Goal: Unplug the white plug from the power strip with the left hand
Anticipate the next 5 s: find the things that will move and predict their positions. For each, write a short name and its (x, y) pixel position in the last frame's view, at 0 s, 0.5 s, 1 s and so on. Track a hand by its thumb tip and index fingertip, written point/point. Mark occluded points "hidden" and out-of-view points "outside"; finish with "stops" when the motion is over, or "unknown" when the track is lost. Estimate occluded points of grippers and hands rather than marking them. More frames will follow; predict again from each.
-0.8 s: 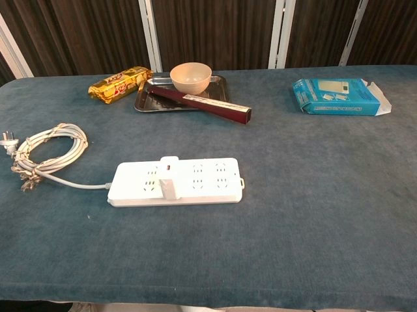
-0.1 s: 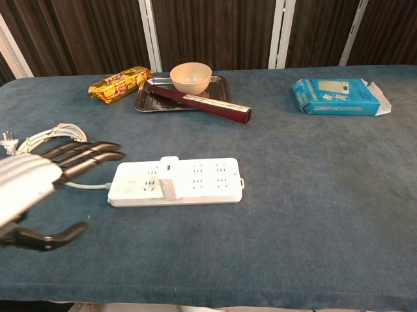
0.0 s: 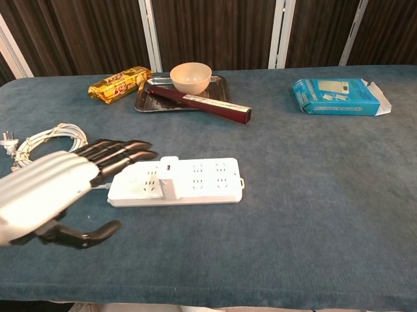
white plug adapter: (169, 178) (169, 178) (170, 177) (171, 177) (173, 178) (175, 181) (177, 186) (177, 183) (127, 153) (70, 167) (37, 197)
white power strip: (176, 182) (176, 182) (176, 181) (177, 181) (179, 182) (183, 185) (184, 190) (180, 193) stops
left robot hand: (119, 224)/(156, 155) (163, 211)/(193, 151) (179, 203)/(204, 146) (180, 200)/(199, 158) (181, 201)/(197, 169) (183, 203)/(198, 173) (184, 208)/(200, 177) (184, 205)/(199, 174) (138, 175)/(157, 142) (81, 188)/(102, 149) (30, 206)/(55, 154)
right robot hand: outside outside outside outside (364, 223)/(308, 159) (313, 215)/(265, 171) (265, 217)/(221, 185) (252, 224)/(208, 191) (271, 184)/(226, 150) (338, 149)/(288, 107) outside

